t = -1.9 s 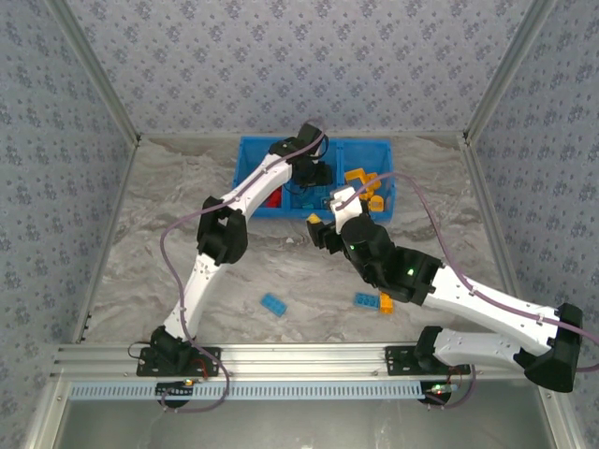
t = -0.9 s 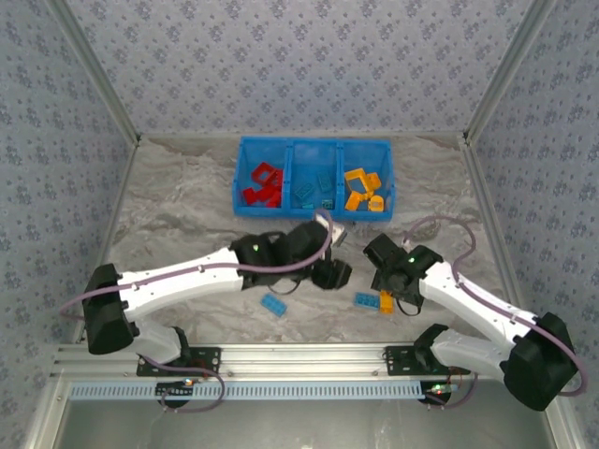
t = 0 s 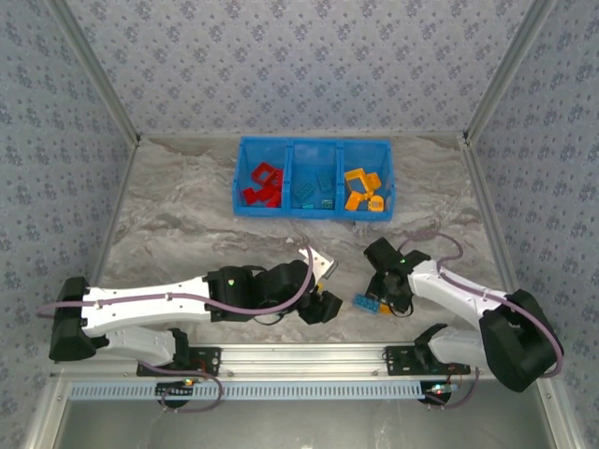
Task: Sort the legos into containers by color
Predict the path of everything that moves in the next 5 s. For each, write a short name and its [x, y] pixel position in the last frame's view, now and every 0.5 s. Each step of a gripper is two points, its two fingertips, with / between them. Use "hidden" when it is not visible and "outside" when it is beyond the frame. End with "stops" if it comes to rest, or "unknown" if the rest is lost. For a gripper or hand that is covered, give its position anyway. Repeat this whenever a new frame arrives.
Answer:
orange lego brick: [386, 304] [386, 296] hidden hidden hidden hidden [375, 170] stops
robot's left gripper: [321, 288]/[338, 301] [320, 284]/[338, 297] [310, 220]/[331, 226] [310, 223]/[331, 229] [325, 216]/[347, 225] [327, 223]/[349, 232] [256, 279]/[279, 273] [254, 305]/[272, 287] [267, 309]/[277, 298] [281, 272]/[289, 266] [307, 187]/[316, 185]
robot's right gripper: [375, 296]/[393, 304] [384, 284]/[394, 289] [372, 181]/[383, 183] [371, 166]/[380, 165] [367, 165]/[381, 163] [363, 155]/[379, 152] [324, 213]/[346, 205] [306, 309]/[320, 289] [306, 308]/[321, 289] [317, 285]/[336, 268] [335, 215]/[361, 208]

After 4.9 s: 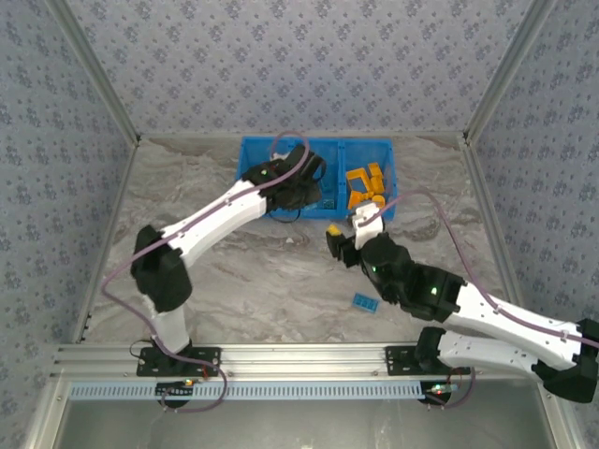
robot's left gripper: [302, 198]/[311, 194] [315, 182]/[324, 181] [309, 190]/[326, 189] [301, 177]/[320, 176] [301, 238]/[322, 245] [290, 285]/[309, 296] [287, 289]/[304, 301] [289, 291]/[306, 303] [283, 282]/[302, 293] [257, 211]/[281, 211] [264, 202]/[287, 202]
robot's right gripper: [333, 226]/[358, 217] [333, 208]/[359, 202] [335, 211]/[361, 206] [350, 225]/[375, 223] [361, 271]/[389, 277] [357, 306]/[384, 304] [362, 308]/[388, 305] [363, 293]/[383, 294] [361, 287]/[371, 287] [313, 186]/[323, 187] [305, 164]/[313, 167]

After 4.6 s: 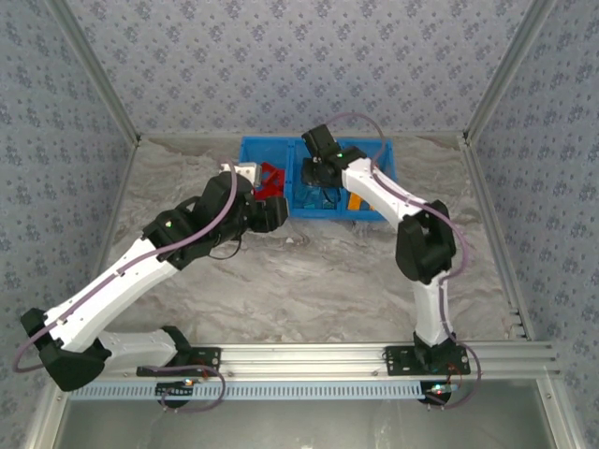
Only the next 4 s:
robot's left gripper: [258, 206]/[282, 205] [264, 201]/[288, 202] [268, 207]/[290, 208] [265, 206]/[287, 207] [228, 221]/[256, 217] [169, 241]/[201, 222] [156, 238]/[189, 230] [160, 219]/[191, 212] [161, 220]/[192, 213]
robot's right gripper: [309, 176]/[319, 177] [304, 165]/[312, 168] [304, 165]/[312, 170] [301, 159]/[314, 167] [335, 169]/[360, 177] [416, 212]/[455, 226] [410, 230]/[445, 236] [410, 220]/[442, 226] [404, 210]/[437, 214]

